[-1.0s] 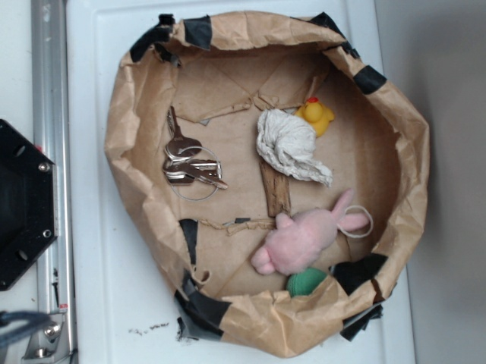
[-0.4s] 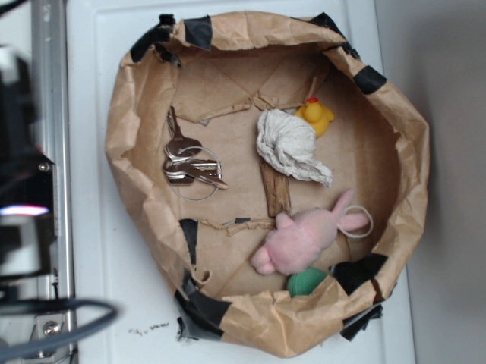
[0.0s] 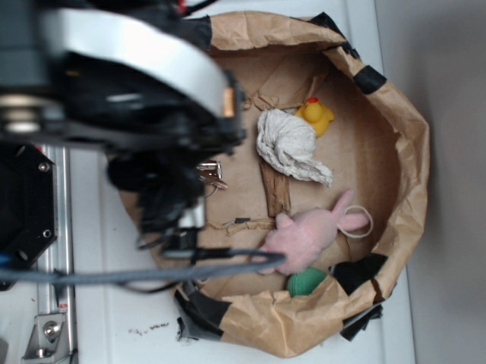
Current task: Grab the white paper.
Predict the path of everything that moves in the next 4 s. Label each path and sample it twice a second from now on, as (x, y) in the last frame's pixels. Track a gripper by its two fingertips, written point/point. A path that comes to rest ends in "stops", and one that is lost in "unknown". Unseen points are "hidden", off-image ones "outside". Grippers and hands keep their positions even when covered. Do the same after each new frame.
crumpled white paper: (290, 146) (292, 149) (294, 151) (302, 156) (307, 156) (309, 156) (307, 159) (314, 160) (310, 159)
yellow rubber duck: (315, 117) (318, 116) (321, 116) hidden (333, 114) hidden hidden hidden hidden
brown wood piece: (276, 186) (277, 186) (278, 186) (283, 189) stops
robot's right gripper: (195, 116)/(189, 212) (220, 113)/(215, 203) (259, 142)/(234, 206) (294, 132)/(271, 192) (290, 114)/(263, 181) (317, 106)/(286, 175) (344, 143)/(312, 199) (340, 148)/(319, 188) (302, 159)/(289, 189)

